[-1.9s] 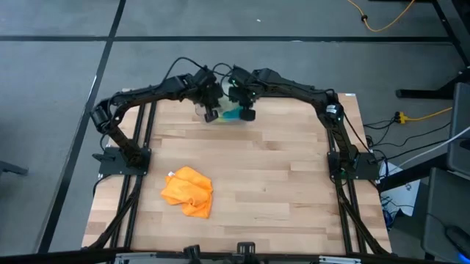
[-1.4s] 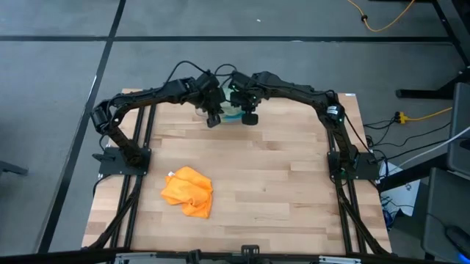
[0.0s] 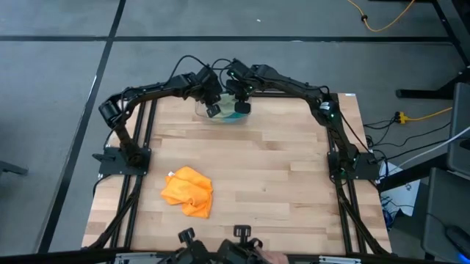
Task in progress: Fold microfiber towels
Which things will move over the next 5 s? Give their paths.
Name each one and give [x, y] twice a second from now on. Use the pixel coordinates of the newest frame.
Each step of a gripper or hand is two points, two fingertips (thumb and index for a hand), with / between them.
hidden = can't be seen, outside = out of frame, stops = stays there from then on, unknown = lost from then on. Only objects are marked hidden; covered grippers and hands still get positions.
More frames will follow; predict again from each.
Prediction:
hand on the left: outside outside [171, 250]/[172, 243] [163, 262]/[162, 257] outside outside outside outside outside outside outside
hand on the right: [254, 255]/[256, 246] [255, 245]/[259, 234] [263, 245]/[270, 234] [286, 260]/[295, 251] outside outside outside outside outside outside outside
robot's left gripper: [217, 101]/[217, 101] [217, 99]/[217, 100] [210, 91]/[213, 96] [203, 96]/[206, 101] [184, 133]/[186, 139] [182, 163]/[184, 168] [208, 159]/[208, 166] stops
robot's right gripper: [236, 97]/[236, 97] [237, 97]/[237, 94] [243, 90]/[244, 84] [263, 92]/[265, 87] [257, 109]/[259, 104] [272, 150]/[273, 145] [255, 178]/[256, 173] [244, 176]/[244, 170] [243, 177]/[243, 170] [233, 190]/[231, 177] [219, 204]/[214, 192]

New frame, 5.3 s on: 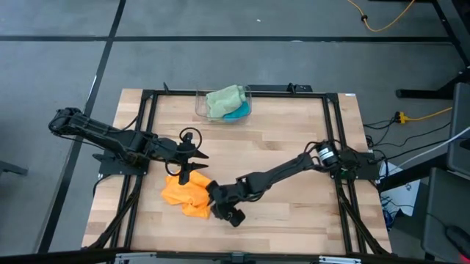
orange microfiber towel: [189, 192] [189, 192] [189, 192] [192, 189] [208, 176] [223, 162] [232, 154] [230, 154] [227, 154] [234, 153] [240, 157]
robot's left gripper: [208, 159]/[208, 166] [208, 159]/[208, 166] [208, 159]/[208, 166] [208, 159]/[208, 166] [208, 159]/[208, 166] [209, 158]/[208, 166] [209, 159]/[208, 166] [212, 159]/[211, 166] [220, 150]/[222, 157] [223, 151]/[224, 158] [228, 154]/[230, 160]
robot's right gripper: [215, 216]/[208, 206] [213, 213]/[205, 203] [212, 211]/[205, 201] [213, 205]/[210, 200] [216, 180]/[216, 179] [242, 145]/[242, 145] [261, 135]/[261, 135] [232, 139]/[232, 139] [232, 136]/[232, 136] [237, 134]/[237, 134] [243, 138]/[243, 137]

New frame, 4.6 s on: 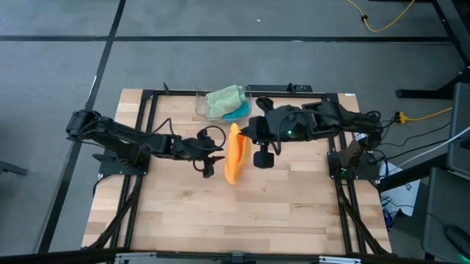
robot's left gripper: [223, 150]/[225, 157] [230, 156]/[231, 162] [232, 157]/[233, 163] [232, 156]/[233, 161] [232, 159]/[233, 165] [231, 157]/[232, 163] [231, 158]/[231, 163] [231, 160]/[231, 160] [230, 159]/[230, 163] [230, 152]/[232, 160] [233, 154]/[234, 161]

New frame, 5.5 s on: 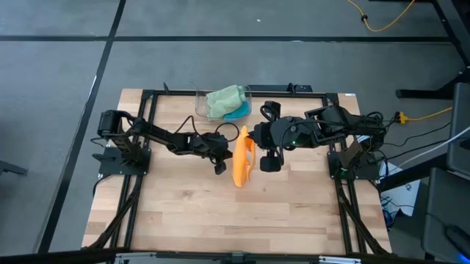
orange microfiber towel: [243, 156] [244, 149] [238, 135] [232, 127] [231, 144] [231, 164] [233, 165] [235, 166] [237, 166] [239, 165] [240, 164]
robot's left gripper: [234, 156]/[234, 156] [223, 148]/[223, 148] [199, 119]/[199, 119] [184, 109]/[184, 109] [182, 127]/[182, 127] [191, 184]/[191, 184] [195, 194]/[195, 194] [200, 169]/[200, 169] [200, 155]/[200, 155] [200, 152]/[200, 152] [199, 151]/[201, 154]
robot's right gripper: [247, 137]/[247, 136] [258, 136]/[258, 135] [265, 126]/[265, 125] [267, 119]/[267, 119] [275, 134]/[275, 134] [267, 187]/[267, 186] [267, 190]/[267, 190] [276, 169]/[276, 169] [283, 162]/[283, 162] [281, 157]/[281, 157] [284, 159]/[288, 155]

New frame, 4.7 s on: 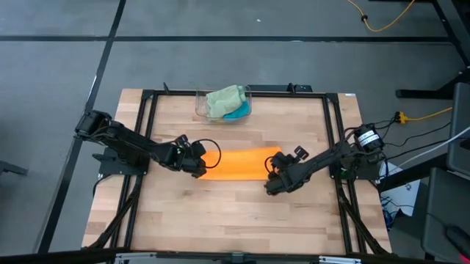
orange microfiber towel: [239, 164] [240, 164] [241, 164] [241, 164] [241, 164] [241, 164] [241, 158] [241, 150] stops
robot's left gripper: [200, 152]/[200, 153] [199, 151]/[201, 155] [196, 150]/[198, 154] [193, 138]/[196, 142] stops
robot's right gripper: [284, 158]/[285, 157] [284, 158]/[288, 153] [252, 171]/[255, 165] [235, 175]/[237, 168] [232, 174]/[235, 167] [258, 170]/[261, 166] [272, 162]/[276, 157] [266, 136]/[269, 130] [228, 172]/[229, 165] [221, 184]/[220, 177] [217, 187]/[215, 173]

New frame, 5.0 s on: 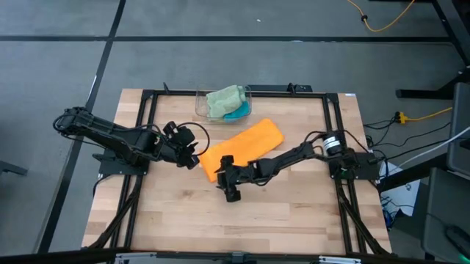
orange microfiber towel: [241, 150] [241, 150] [240, 159] [251, 159] [258, 167] [258, 167] [257, 166] [256, 164] [258, 163] [259, 161] [260, 159]
robot's left gripper: [195, 138]/[198, 143] [194, 138]/[198, 143] [194, 138]/[197, 143] [195, 138]/[198, 143] [220, 180]/[219, 185] [236, 193]/[235, 198] [239, 195]/[236, 205] [241, 193]/[238, 202] [241, 196]/[241, 196] [244, 188]/[244, 188] [249, 170]/[249, 170]
robot's right gripper: [217, 187]/[215, 173] [213, 182]/[213, 169] [221, 197]/[221, 195] [253, 200]/[253, 199] [268, 207]/[268, 207] [266, 205]/[266, 204] [263, 201]/[263, 200] [261, 199]/[261, 199] [260, 197]/[260, 196] [263, 189]/[263, 188] [266, 177]/[266, 176]

